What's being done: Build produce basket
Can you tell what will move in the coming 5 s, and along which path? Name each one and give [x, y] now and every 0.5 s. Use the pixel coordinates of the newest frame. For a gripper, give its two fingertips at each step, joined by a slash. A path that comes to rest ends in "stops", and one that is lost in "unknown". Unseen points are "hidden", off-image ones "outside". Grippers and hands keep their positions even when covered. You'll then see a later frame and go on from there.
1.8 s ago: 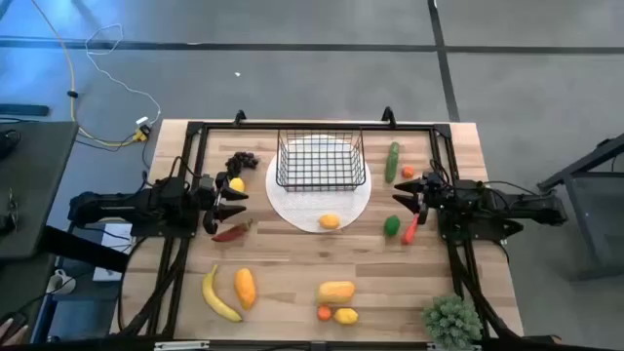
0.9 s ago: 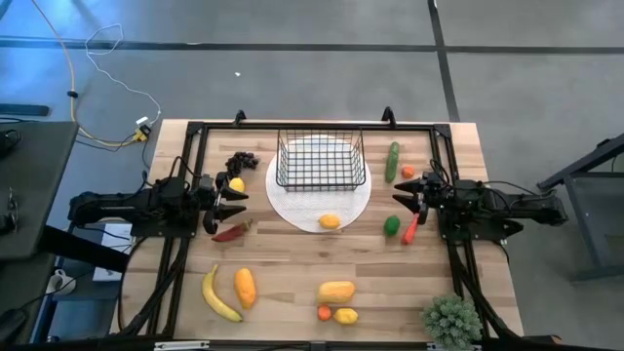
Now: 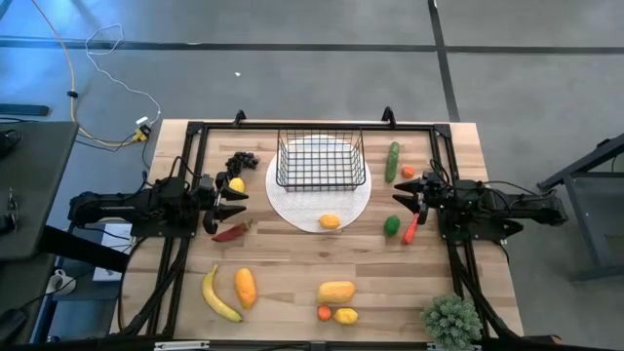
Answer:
dark red chili pepper: [232, 232] [232, 232] [232, 232] [232, 232] [232, 232] [232, 232] [232, 232] [232, 232] [232, 231] [244, 222] [257, 192]
robot's left gripper: [249, 198]/[247, 208] [249, 198]/[247, 208] [248, 189]/[248, 199] [244, 185]/[246, 194] [235, 208]/[239, 215] [229, 216]/[236, 228] [234, 222]/[241, 236] [236, 224]/[241, 234] [241, 227]/[242, 230] [256, 219]/[258, 222] [269, 197]/[271, 200]

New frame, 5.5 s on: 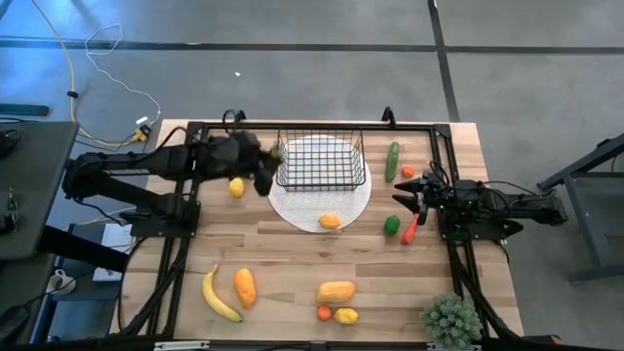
dark red chili pepper: [269, 164] [291, 138] [296, 146] [295, 151] [297, 160] [298, 164] [298, 159] [301, 153] [305, 154] [315, 157] [323, 157]
robot's left gripper: [282, 153]/[284, 157] [300, 128]/[303, 130] [302, 139]/[306, 141] [297, 141]/[300, 142] [297, 153]/[301, 154] [297, 156]/[304, 157] [297, 156]/[305, 157] [300, 148]/[308, 150] [295, 142]/[303, 144] [294, 142]/[305, 145] [299, 136]/[309, 142]

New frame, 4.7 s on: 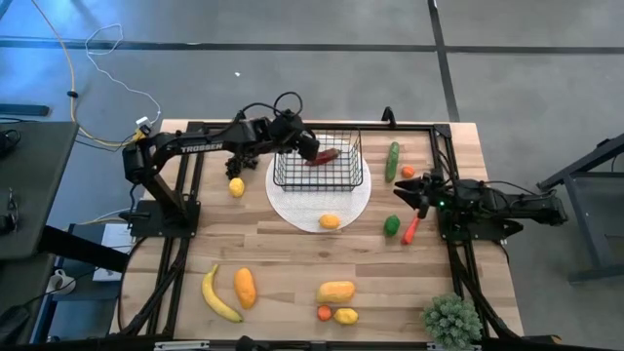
green cucumber: [392, 162] [392, 162] [392, 162] [392, 162] [392, 162] [392, 161] [392, 159] [392, 157] [380, 140] [349, 128] [325, 140]
robot's left gripper: [300, 138]/[310, 142] [289, 142]/[299, 150] [268, 156]/[277, 164] [258, 158]/[266, 167] [258, 158]/[266, 168] [258, 158]/[266, 168] [258, 158]/[266, 168] [259, 158]/[266, 168] [262, 164]/[266, 175] stops
robot's right gripper: [393, 190]/[394, 184] [401, 173]/[403, 167] [399, 159]/[406, 155] [397, 153]/[407, 152] [400, 153]/[410, 154] [389, 155]/[399, 157] [388, 162]/[398, 163] [390, 162]/[394, 163] [379, 131]/[383, 132] [347, 114]/[350, 111] [322, 148]/[324, 144]

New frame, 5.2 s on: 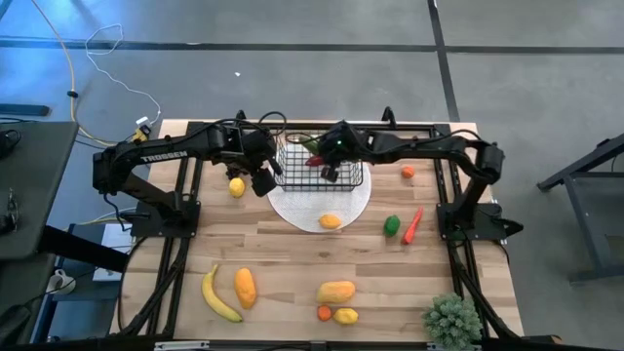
green cucumber: [318, 151] [316, 156] [316, 154] [329, 179] stops
yellow lemon: [236, 187] [236, 187] [236, 187] [236, 187] [236, 187] [236, 187] [236, 187] [237, 184] [247, 165] [265, 144] [277, 146]
robot's left gripper: [261, 165]/[267, 175] [254, 169]/[262, 178] [253, 169]/[261, 178] [238, 170]/[250, 178] [227, 184]/[240, 191] [228, 188]/[242, 192] [230, 187]/[243, 189] [230, 189]/[237, 191] [246, 170]/[252, 171] [271, 139]/[276, 143] [284, 144]/[289, 150]
robot's right gripper: [318, 155]/[319, 150] [318, 161]/[319, 156] [316, 157]/[319, 146] [312, 151]/[316, 139] [316, 143]/[320, 130] [315, 142]/[320, 129] [315, 141]/[321, 129] [323, 139]/[331, 128] [337, 123]/[346, 113] [358, 111]/[370, 104] [370, 115]/[383, 110]

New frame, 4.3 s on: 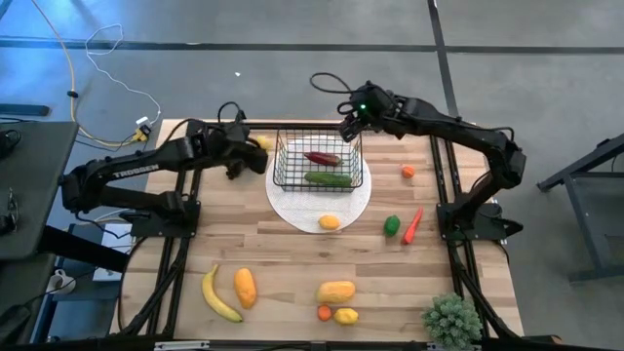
yellow lemon: [260, 143] [272, 145] [284, 147] [293, 151] [295, 158] stops
orange carrot: [411, 227] [411, 227] [411, 227] [411, 227] [411, 227] [411, 227] [411, 227] hidden hidden hidden [410, 193]
robot's left gripper: [259, 146]/[265, 150] [281, 141]/[286, 146] [289, 147]/[292, 153] [288, 145]/[292, 155] [286, 143]/[293, 155] [290, 135]/[296, 148] [280, 140]/[287, 153] [262, 156]/[269, 167] [259, 168]/[266, 180] stops
robot's right gripper: [349, 117]/[360, 109] [367, 111]/[380, 105] [377, 123]/[391, 119] [380, 150]/[394, 147] [382, 175]/[397, 172] [391, 204]/[406, 202] [401, 222]/[416, 222] [404, 231]/[418, 233] [405, 235]/[415, 237] [411, 234]/[413, 234] [411, 206]/[414, 206]

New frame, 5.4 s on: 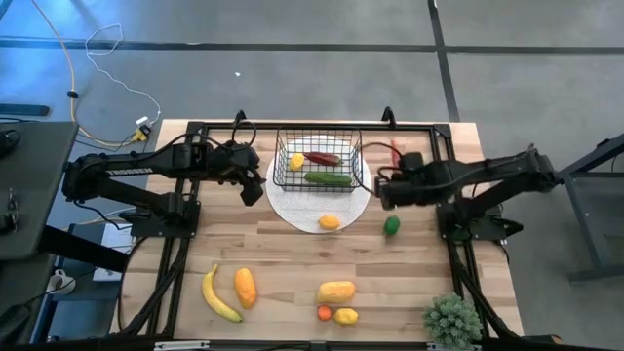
orange carrot: [398, 162] [351, 131] [334, 144] [326, 153] [328, 159] [329, 165] [330, 172] stops
orange mango: [245, 289] [245, 289] [245, 289] [245, 289] [245, 289] [245, 289] [245, 289] [250, 293] stops
robot's left gripper: [259, 168]/[266, 180] [258, 172]/[266, 182] [250, 193]/[259, 200] [245, 221]/[257, 224] [242, 251]/[255, 253] [236, 271]/[250, 271] [234, 281]/[248, 280] [238, 282]/[252, 282] [238, 288]/[252, 287] [240, 289]/[249, 289] [244, 283]/[252, 283]
robot's right gripper: [394, 177]/[397, 177] [353, 147]/[355, 145] [334, 151]/[335, 149] [335, 164]/[336, 162] [339, 167]/[342, 161] [338, 167]/[343, 158] stops

